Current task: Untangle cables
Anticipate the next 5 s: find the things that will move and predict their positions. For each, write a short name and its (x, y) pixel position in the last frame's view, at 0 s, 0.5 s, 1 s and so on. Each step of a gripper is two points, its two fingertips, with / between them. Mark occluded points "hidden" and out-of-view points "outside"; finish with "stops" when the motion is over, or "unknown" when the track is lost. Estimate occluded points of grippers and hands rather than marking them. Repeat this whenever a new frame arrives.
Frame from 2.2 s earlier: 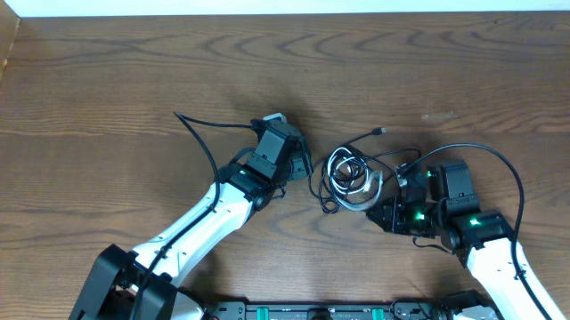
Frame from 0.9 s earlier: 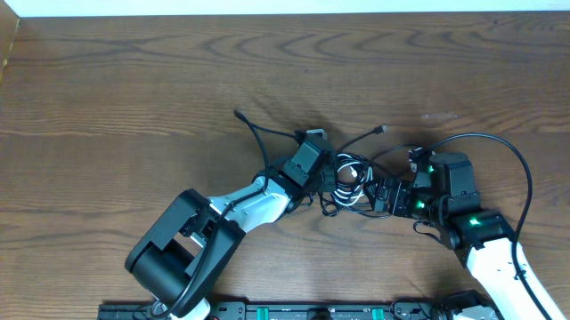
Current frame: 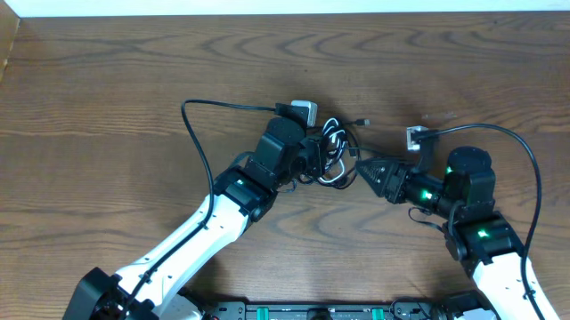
black cable: (337, 158) (341, 160) (340, 160) (343, 160) (352, 160) (365, 160) stops
white cable: (333, 150) (341, 156) (340, 156) (343, 159) (353, 160) (369, 158) (364, 158) (361, 157) (361, 157) (361, 158) (362, 163)
robot's left gripper: (327, 138)/(329, 138) (336, 143)/(337, 144) (336, 144)/(338, 144) (343, 149)/(344, 149) (355, 161)/(356, 162) (342, 156)/(344, 156) (323, 155)/(340, 160) (314, 152)/(344, 158) (318, 150)/(346, 154) (335, 154)/(349, 155) (338, 159)/(339, 159)
robot's right gripper: (358, 164)/(366, 165) (357, 149)/(360, 155) (341, 149)/(343, 156) (341, 144)/(344, 151) (349, 141)/(349, 141) (386, 136)/(386, 136) (391, 132)/(391, 132) (388, 134)/(389, 135) (392, 130)/(400, 134) (391, 136)/(400, 141) (391, 152)/(399, 159)

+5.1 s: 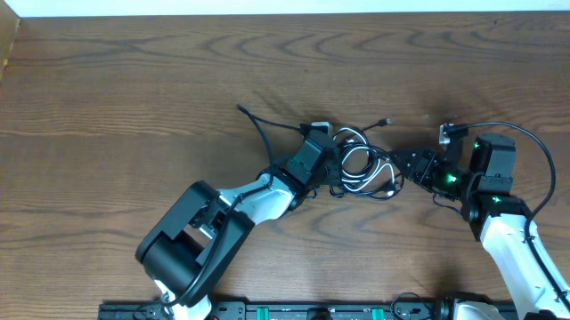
white cable: (362, 164) (361, 160) (359, 156) (358, 153) (361, 156) (371, 165) (371, 160) (371, 155) stops
robot's left gripper: (336, 160)/(338, 160) (338, 151)/(339, 151) (340, 149)/(342, 149) (346, 145)/(347, 146) (350, 149)/(352, 149) (364, 153)/(365, 153) (375, 154)/(377, 154) (399, 156)/(399, 156) (379, 135)/(379, 136) stops
robot's right gripper: (392, 154)/(400, 161) (384, 158)/(389, 163) (376, 152)/(379, 157) (368, 155)/(372, 159) (370, 154)/(374, 159) (372, 148)/(376, 154) (376, 143)/(381, 149) (382, 155)/(388, 161) (392, 145)/(406, 155) (396, 150)/(402, 146) (367, 150)/(377, 151)

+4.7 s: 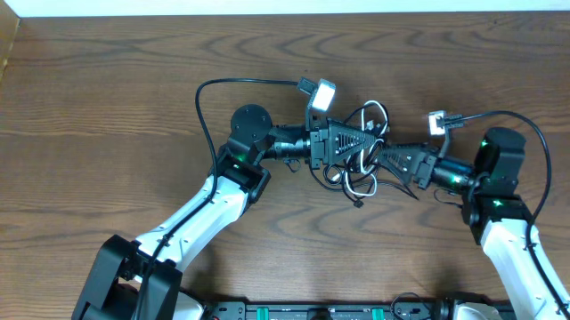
black cable: (362, 164) (370, 165) (382, 162) (386, 158) (359, 149) (345, 149) (349, 157) (354, 155) (365, 148) stops
white cable: (367, 151) (373, 153) (388, 148) (398, 142) (365, 142) (346, 144) (356, 151) (365, 150) (376, 144) stops
robot's left gripper: (374, 138)/(374, 139) (375, 141)/(375, 142) (353, 128)/(353, 129) (298, 87)/(300, 94) (313, 111)/(319, 115) (331, 131)/(338, 137) (335, 131)/(345, 139) (314, 153)/(344, 152) (305, 153)/(333, 137) (334, 185)/(346, 157) (355, 188)/(360, 159)
robot's right gripper: (378, 152)/(386, 149) (382, 146)/(391, 149) (411, 150)/(419, 153) (427, 154)/(428, 154) (390, 137)/(390, 137) (374, 142)/(374, 142) (384, 147)/(384, 147) (391, 150)/(391, 150) (402, 143)/(402, 143) (403, 144)/(403, 144) (402, 148)/(402, 148)

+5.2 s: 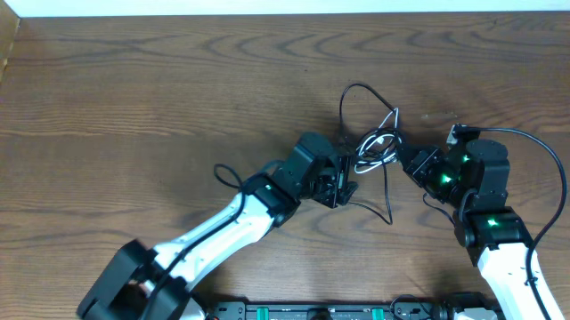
black cable: (369, 148) (368, 150) (370, 152) (378, 155) (376, 158) (362, 153) (344, 152) (337, 165) (340, 181) (342, 185) (334, 165)
white cable: (379, 147) (378, 147) (380, 148) (386, 151) (383, 158) (364, 154) (346, 155) (341, 170) (344, 183) (347, 187) (334, 159)
robot's left gripper: (359, 182)/(364, 159) (363, 174)/(365, 164) (364, 141)/(365, 139) (376, 142)/(377, 140) (342, 142)/(343, 141) (329, 176)/(330, 176) (300, 171)/(333, 166) (280, 143)/(309, 134) (296, 173)/(327, 175) (311, 175)/(341, 182) (314, 161)/(317, 161)
robot's right gripper: (399, 148)/(399, 148) (397, 149)/(397, 149) (405, 154)/(405, 154) (406, 160)/(406, 160) (410, 175)/(410, 175) (390, 146)/(390, 146) (364, 152)/(364, 152) (360, 170)/(360, 170) (364, 164)/(364, 164) (367, 160)/(367, 160) (362, 168)/(362, 168)

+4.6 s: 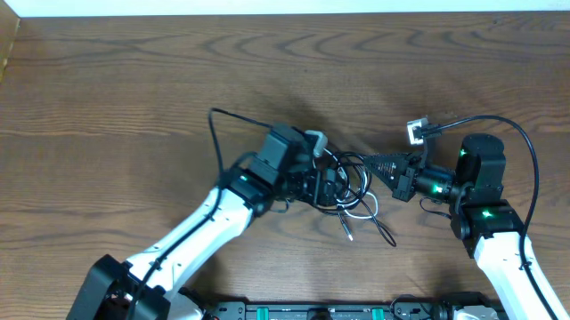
black cable: (343, 185) (331, 158) (328, 158) (325, 163) (326, 166) (338, 160) (346, 154) (338, 156) (336, 157) (344, 156) (348, 153)
white cable: (347, 187) (330, 148) (325, 161) (319, 176) (322, 182) (339, 168) (350, 154) (335, 155) (330, 157) (336, 159) (340, 159)
robot's left gripper: (317, 178)/(348, 187) (315, 146)/(317, 146) (327, 140)/(328, 140) (322, 145)/(324, 145) (322, 145)/(323, 146) (335, 146)/(336, 146) (300, 178)/(315, 179) (285, 174)/(316, 175) (298, 170)/(318, 171) (300, 176)/(302, 176) (268, 165)/(270, 166)
robot's right gripper: (366, 161)/(366, 161) (362, 169)/(362, 169) (390, 178)/(390, 178) (390, 177)/(396, 179) (358, 179)/(380, 167) (361, 172)/(361, 172) (378, 162)/(378, 162) (352, 155)/(352, 155) (345, 162)/(345, 162) (383, 149)/(383, 149) (419, 145)/(419, 145)

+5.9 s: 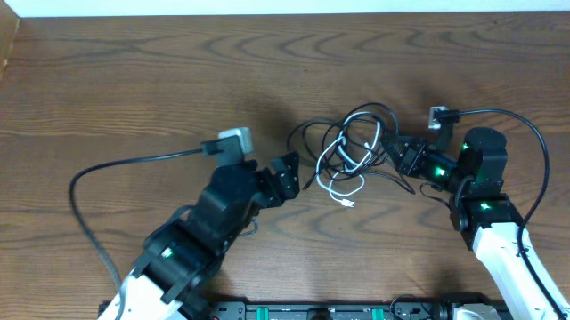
black cable: (354, 148) (346, 156) (340, 164) (327, 163) (327, 158) (346, 158) (343, 156) (331, 156) (326, 156) stops
white cable: (346, 158) (341, 167) (334, 176) (324, 176) (321, 165) (337, 171) (342, 179) (321, 172) (313, 169) stops
robot's left gripper: (259, 161)/(298, 155) (286, 157)/(325, 156) (307, 154)/(335, 160) (307, 140)/(309, 140) (297, 125)/(299, 125) (314, 134)/(316, 134) (269, 124)/(271, 124) (278, 130)/(280, 130) (286, 129)/(287, 129) stops
robot's right gripper: (382, 139)/(382, 139) (369, 149)/(369, 149) (362, 160)/(362, 160) (358, 176)/(358, 176) (368, 184)/(368, 184) (395, 180)/(395, 180) (426, 184)/(429, 187) (374, 174)/(396, 182) (360, 166)/(379, 155) (335, 164)/(350, 154) (340, 155)/(340, 155)

